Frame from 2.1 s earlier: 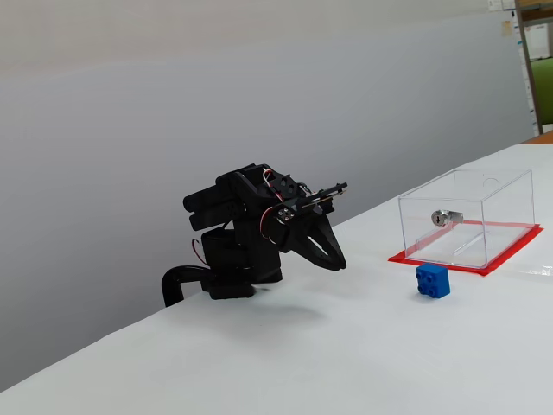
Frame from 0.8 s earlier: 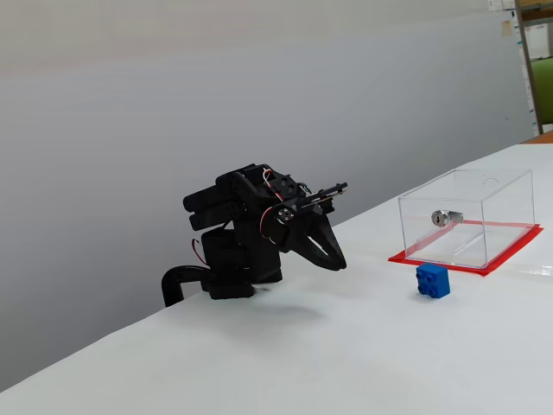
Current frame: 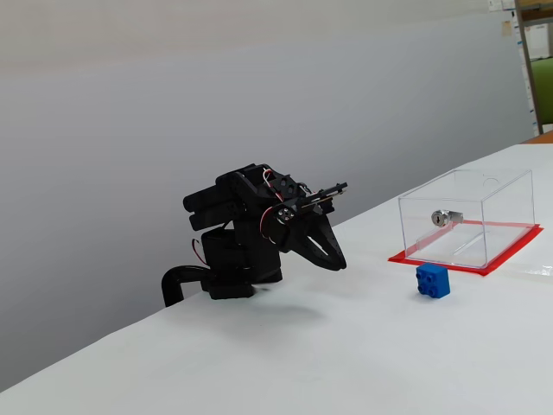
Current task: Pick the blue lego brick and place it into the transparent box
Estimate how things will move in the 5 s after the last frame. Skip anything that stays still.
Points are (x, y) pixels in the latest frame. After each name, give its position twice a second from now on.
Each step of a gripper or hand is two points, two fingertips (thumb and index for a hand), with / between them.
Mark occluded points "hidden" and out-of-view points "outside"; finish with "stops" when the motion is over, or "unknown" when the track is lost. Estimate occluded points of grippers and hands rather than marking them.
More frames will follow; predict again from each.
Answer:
black robot gripper: (339, 269)/(346, 266) (339, 269)/(346, 266) (339, 269)/(346, 266) (339, 269)/(346, 266) (339, 269)/(346, 266) (339, 269)/(346, 266) (339, 269)/(346, 266) (342, 268)/(348, 265) (353, 261)/(359, 258) (359, 257)/(364, 254) (365, 231)/(369, 228)

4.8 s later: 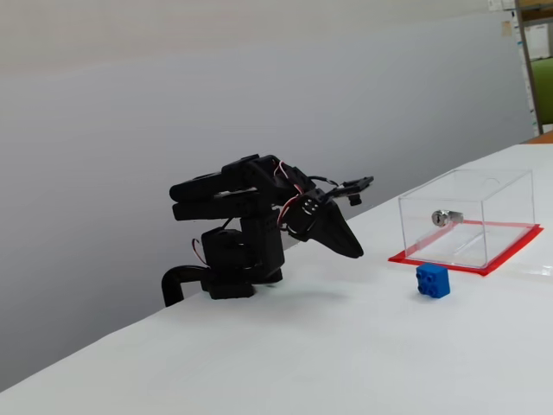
black robot gripper: (358, 257)/(363, 254) (373, 209)/(377, 206) (389, 190)/(394, 187) (401, 190)/(407, 186) (402, 212)/(419, 200) (401, 239)/(427, 222) (411, 254)/(437, 239) (406, 269)/(438, 254) (409, 283)/(443, 267) (413, 291)/(448, 276) (428, 289)/(450, 276)

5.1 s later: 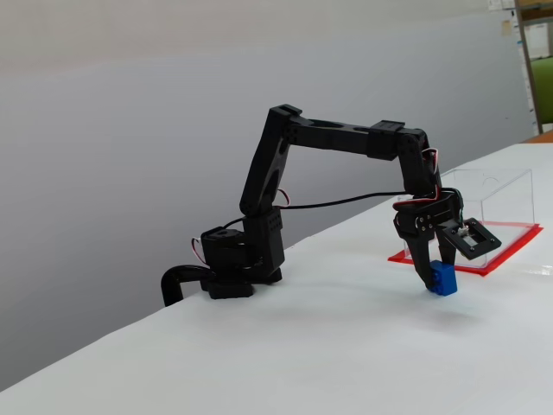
blue lego brick: (442, 278) (448, 253) (454, 227) (450, 193) (439, 152) (444, 137) (460, 139) (467, 148) (468, 166) (478, 239) (479, 239)
black robot gripper: (431, 289)/(450, 276) (438, 263)/(454, 249) (445, 238)/(457, 222) (442, 202)/(453, 188) (434, 161)/(443, 150) (442, 144)/(449, 135) (461, 144)/(465, 137) (469, 154)/(472, 148) (468, 155)/(470, 148) (472, 162)/(467, 147) (467, 155)/(464, 145)

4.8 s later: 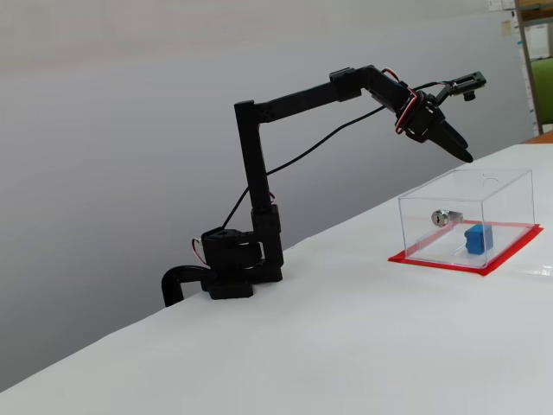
black robot gripper: (472, 162)/(467, 147) (459, 146)/(460, 143) (429, 127)/(433, 123) (390, 166)/(395, 162) (356, 207)/(363, 203) (348, 252)/(355, 247) (347, 261)/(354, 257) (343, 266)/(350, 263) stops

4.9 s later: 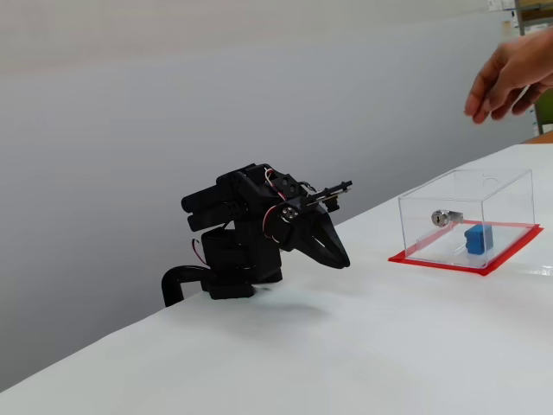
blue lego brick: (479, 239) (479, 239) (465, 180) (447, 105) (360, 278) (287, 378) hidden hidden hidden hidden hidden
human hand on the right: (486, 108)/(468, 113) (487, 217)/(468, 213) (469, 189)/(466, 167) (447, 126)/(464, 86) (373, 287)/(346, 271) (310, 386)/(261, 375) (285, 413)/(234, 407) (295, 413)/(253, 413) (327, 413)/(270, 413) outside outside

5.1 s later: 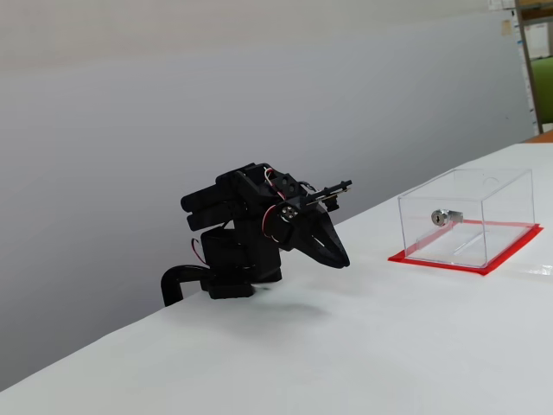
human hand on the left: outside outside outside outside outside outside outside (212, 413)/(235, 413) (201, 413)/(222, 386) (218, 413)/(248, 378) (286, 398)/(317, 379)

